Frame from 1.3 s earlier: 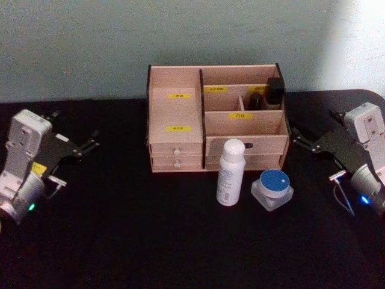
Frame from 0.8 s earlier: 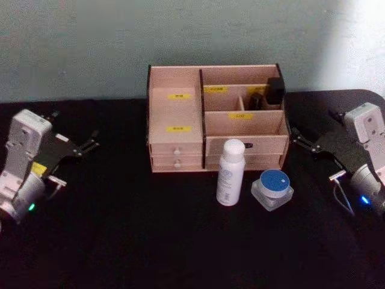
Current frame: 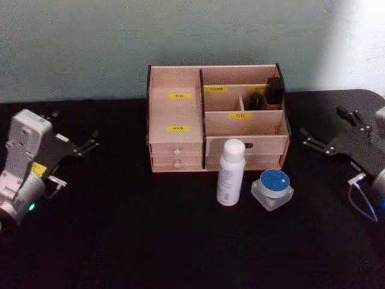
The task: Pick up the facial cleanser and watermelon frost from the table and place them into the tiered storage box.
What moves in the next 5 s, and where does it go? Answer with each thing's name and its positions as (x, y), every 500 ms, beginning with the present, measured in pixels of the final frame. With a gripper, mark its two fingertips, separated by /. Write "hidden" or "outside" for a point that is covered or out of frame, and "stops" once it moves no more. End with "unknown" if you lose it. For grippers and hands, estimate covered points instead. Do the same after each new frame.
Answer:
white cleanser bottle: (231, 173) (231, 173) (231, 173) (231, 173) (231, 173) (231, 173) (230, 174) (229, 175) (230, 162) (234, 129) (238, 96)
robot's right gripper: (304, 131)/(339, 109) (277, 168)/(304, 139) (248, 187)/(269, 157) (235, 186)/(254, 158) (223, 184)/(242, 156) (220, 184)/(239, 157) (221, 183)/(238, 157) (224, 178)/(235, 162) (224, 177)/(235, 160) (231, 137)/(243, 121) (233, 94)/(247, 80)

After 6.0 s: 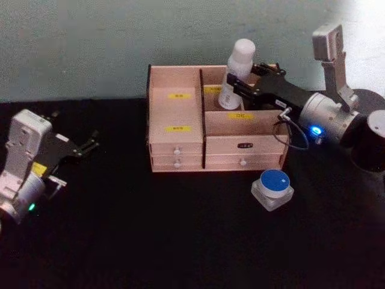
white cleanser bottle: (236, 75) (234, 80) (232, 85) (231, 90) (228, 92) stops
robot's right gripper: (231, 75)/(246, 64) (228, 80)/(242, 69) (225, 88)/(240, 78) (225, 90)/(239, 79) (223, 91)/(242, 77) (221, 92)/(245, 74) (243, 90)/(269, 68) (270, 127)/(295, 103) (272, 176)/(293, 151) (271, 192)/(292, 168) (268, 194)/(288, 170)

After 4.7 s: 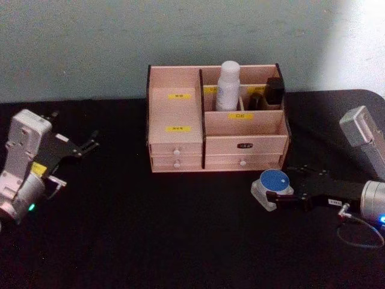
clear jar with blue lid: (273, 190) (273, 190) (273, 190) (273, 190) (273, 190) (269, 187) (254, 174) (232, 153) (208, 130) (183, 107) (177, 110)
robot's right gripper: (269, 194)/(290, 170) (266, 193)/(287, 169) (264, 192)/(285, 169) (264, 193)/(285, 170) (266, 190)/(282, 172) (266, 189)/(281, 173) (255, 180)/(268, 161) (222, 138)/(235, 117) (196, 115)/(209, 95) (179, 107)/(192, 88) (171, 111)/(183, 93)

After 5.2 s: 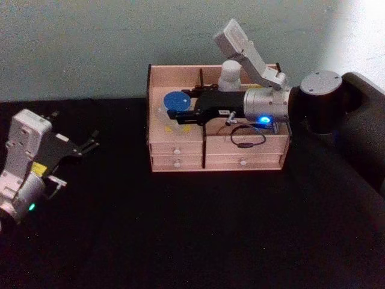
robot's right gripper: (170, 112)/(182, 93) (170, 111)/(183, 93) (169, 114)/(185, 90) (174, 108)/(192, 82) (204, 115)/(224, 88) (289, 112)/(321, 92) (330, 130)/(368, 116) (328, 141)/(365, 128) stops

